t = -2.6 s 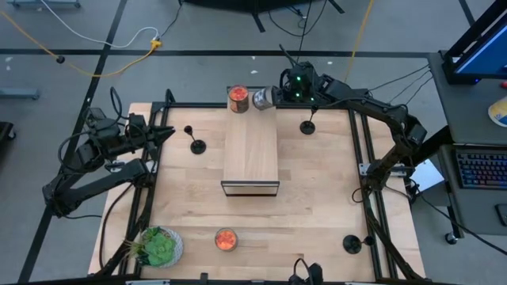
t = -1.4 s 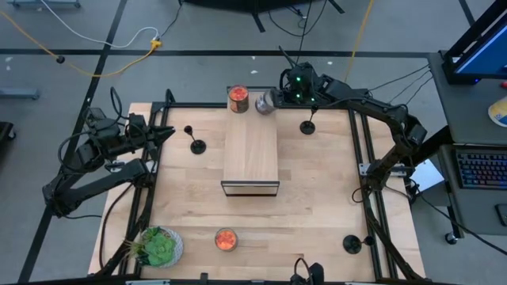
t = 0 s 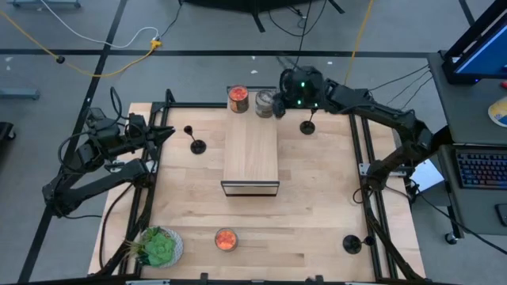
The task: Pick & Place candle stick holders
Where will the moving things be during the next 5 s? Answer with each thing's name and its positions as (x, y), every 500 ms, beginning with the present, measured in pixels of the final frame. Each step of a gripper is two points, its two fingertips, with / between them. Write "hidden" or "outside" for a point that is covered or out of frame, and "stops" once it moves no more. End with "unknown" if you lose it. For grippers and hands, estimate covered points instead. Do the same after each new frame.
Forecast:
robot's right gripper: (272, 98)/(273, 98) (266, 93)/(266, 93) (263, 98)/(263, 98) (264, 94)/(264, 94) (280, 110)/(280, 110) (276, 104)/(276, 104) (270, 111)/(270, 111) (260, 113)/(260, 113) (260, 106)/(260, 106) (259, 111)/(259, 111) (285, 110)/(285, 110)

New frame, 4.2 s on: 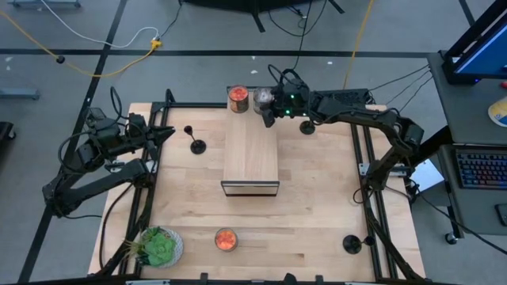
robot's left gripper: (175, 127)/(176, 129) (175, 127)/(176, 129) (178, 131)/(179, 133) (197, 146)/(197, 147) (211, 167)/(211, 169) (218, 204)/(219, 206) (218, 230)/(220, 231) (218, 227)/(221, 228) (216, 228)/(218, 230) (219, 223)/(221, 224) (217, 222)/(220, 223)
robot's right gripper: (260, 107)/(260, 107) (268, 111)/(268, 111) (294, 110)/(294, 110) (315, 121)/(315, 121) (324, 131)/(324, 131) (321, 138)/(321, 138) stops

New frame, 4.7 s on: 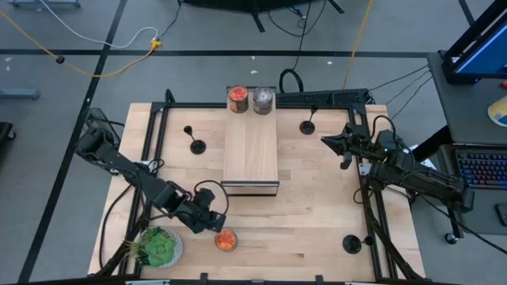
robot's left gripper: (219, 223)/(221, 224) (217, 222)/(219, 223) (212, 220)/(215, 220) (216, 220)/(224, 224) (215, 227)/(224, 232) (213, 232)/(223, 237) (215, 232)/(225, 236) (214, 231)/(224, 236) (212, 230)/(222, 235) (218, 231)/(219, 231) (223, 233)/(223, 233)

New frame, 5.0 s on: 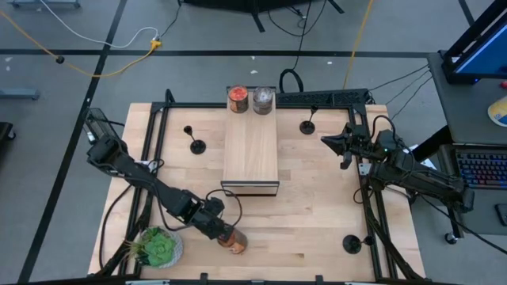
orange candle jar: (233, 241) (243, 208) (253, 176) (250, 131) (249, 122) stops
robot's left gripper: (223, 233)/(223, 233) (239, 220)/(239, 220) (242, 169)/(242, 169) (238, 121)/(238, 121) (236, 110)/(236, 110) (236, 109)/(236, 109) (238, 108)/(238, 108) (240, 107)/(240, 107) (240, 106)/(241, 107) (243, 102)/(244, 103) (248, 117)/(248, 117)

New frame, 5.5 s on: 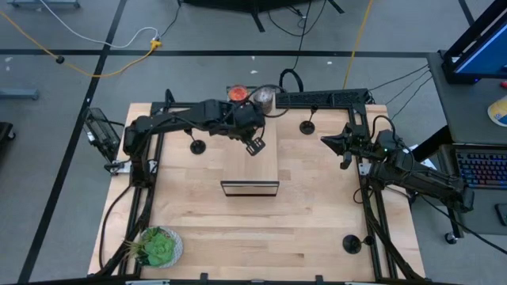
robot's left gripper: (251, 130)/(251, 130) (249, 127)/(249, 127) (247, 121)/(247, 121) (240, 117)/(240, 117) (199, 110)/(200, 110) (180, 121)/(183, 122) (174, 121)/(184, 124) (175, 120)/(186, 123) (173, 126)/(183, 129) (177, 125)/(187, 127) (178, 127)/(188, 129)

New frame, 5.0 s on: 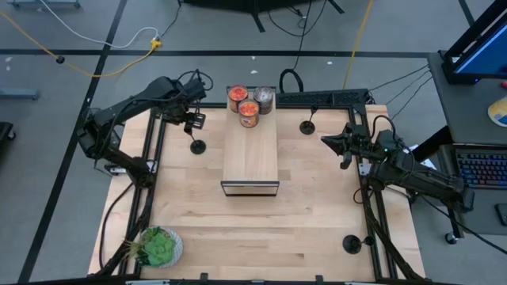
robot's left gripper: (178, 127)/(188, 129) (179, 128)/(189, 131) (177, 129)/(187, 132) (175, 129)/(185, 131) (175, 128)/(185, 131) (174, 127)/(184, 130) (176, 130)/(186, 132) (178, 128)/(188, 131) (184, 132)/(189, 133) (189, 132)/(190, 133) (178, 126)/(178, 126)

